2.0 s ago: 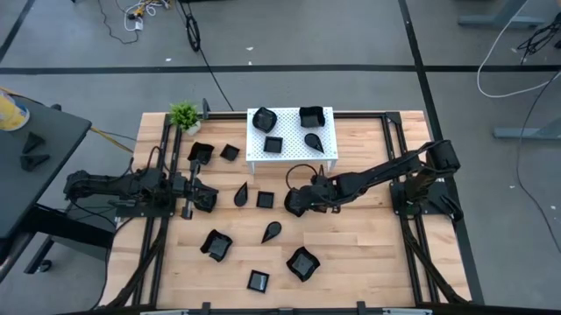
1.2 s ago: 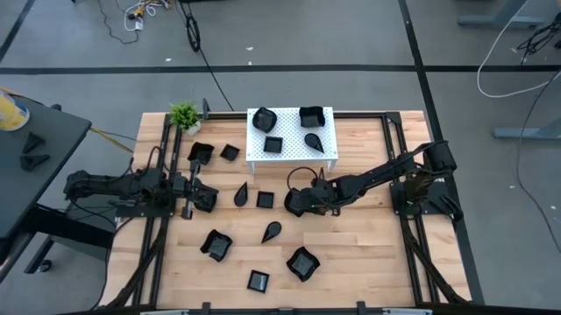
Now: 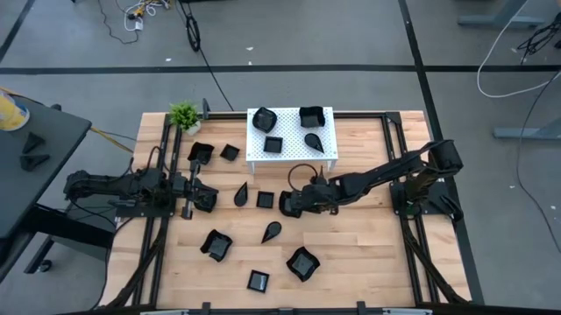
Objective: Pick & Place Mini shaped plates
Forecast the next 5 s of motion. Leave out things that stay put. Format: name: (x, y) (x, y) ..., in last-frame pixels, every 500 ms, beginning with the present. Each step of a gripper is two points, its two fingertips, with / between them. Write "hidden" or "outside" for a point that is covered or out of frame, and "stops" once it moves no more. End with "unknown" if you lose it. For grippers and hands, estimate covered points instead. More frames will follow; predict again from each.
black rounded mini bowl: (290, 204) (274, 185) (259, 145) (267, 109) (271, 104) (266, 103) (263, 108) (264, 117) stops
robot's right gripper: (300, 209)/(300, 209) (283, 193)/(283, 193) (268, 147)/(268, 147) (276, 119)/(276, 119) (282, 111)/(282, 111) (272, 108)/(272, 108) (268, 121)/(268, 121) (272, 126)/(272, 126) (270, 125)/(271, 126) stops

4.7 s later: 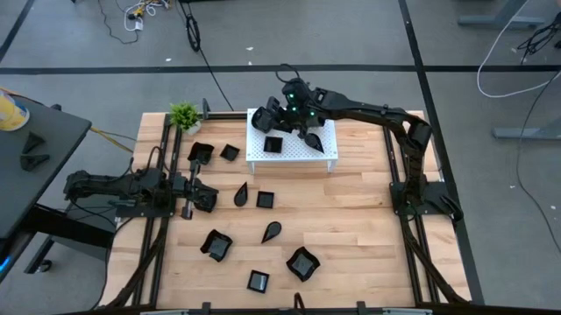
robot's right gripper: (267, 124)/(271, 127) (268, 123)/(272, 125) (272, 139)/(275, 137) (276, 181)/(278, 177) (287, 234)/(289, 230) (309, 258)/(311, 253) (313, 258)/(315, 253) (312, 260)/(314, 254) (310, 256)/(312, 251) (307, 259)/(309, 253) (307, 259)/(309, 255)

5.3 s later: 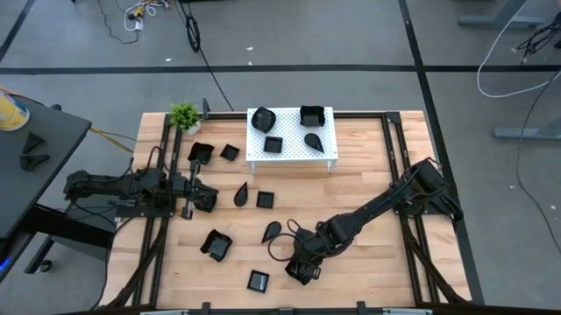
black wavy square bowl: (302, 267) (300, 265) (297, 259) (292, 255) (288, 253) (286, 251) (285, 249) (295, 249) (299, 249) stops
robot's right gripper: (308, 259)/(309, 257) (308, 257)/(308, 257) (303, 247)/(303, 247) (302, 247)/(302, 247) (295, 247)/(295, 247) (290, 248)/(290, 248) (286, 242)/(286, 242) (302, 240)/(302, 240) (307, 244)/(308, 243) stops

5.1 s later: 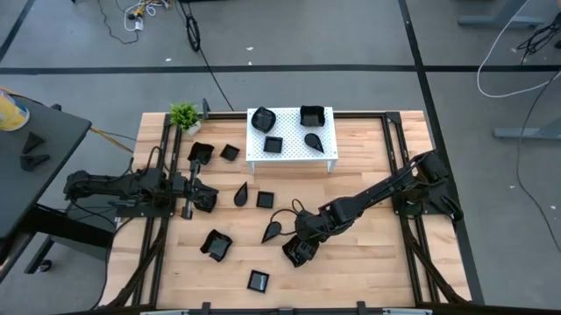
black wavy square bowl: (299, 250) (299, 250) (298, 251) (291, 241) (282, 215) (285, 159) (301, 123) (308, 108) (308, 108) (309, 110) (311, 113)
robot's right gripper: (304, 247)/(309, 241) (304, 246)/(307, 241) (305, 245)/(306, 243) (301, 239)/(301, 239) (289, 213)/(289, 213) (296, 149)/(296, 149) (312, 113)/(312, 113) (321, 110)/(321, 110) stops

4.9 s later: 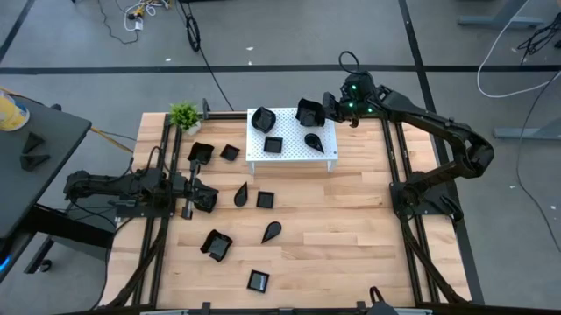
robot's right gripper: (320, 115)/(320, 115) (321, 118)/(321, 118) (320, 119)/(321, 119) (318, 117)/(322, 119) (308, 121)/(310, 122) (306, 128)/(307, 128) (307, 137)/(307, 137) (309, 134)/(309, 134) (307, 134)/(307, 134) (295, 161)/(295, 161) (299, 173)/(299, 173)

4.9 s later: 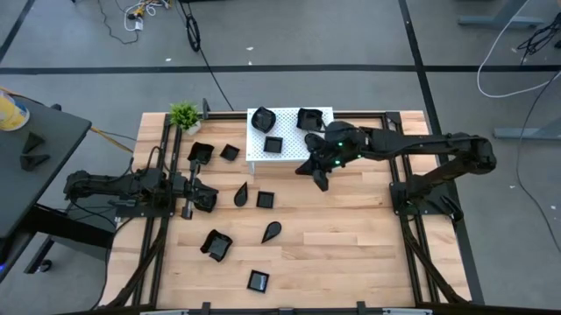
robot's left gripper: (218, 190)/(218, 191) (218, 190)/(218, 191) (218, 190)/(218, 191) (218, 190)/(218, 191) (218, 190)/(218, 191) (218, 190)/(218, 191) (218, 190)/(218, 191) (218, 190)/(218, 191) (218, 190)/(218, 190) (205, 179)/(205, 179) (193, 162)/(193, 163)
robot's right gripper: (296, 174)/(296, 174) (319, 171)/(319, 171) (336, 170)/(336, 170) (365, 157)/(365, 157) (393, 152)/(393, 152) (403, 149)/(403, 149) stops

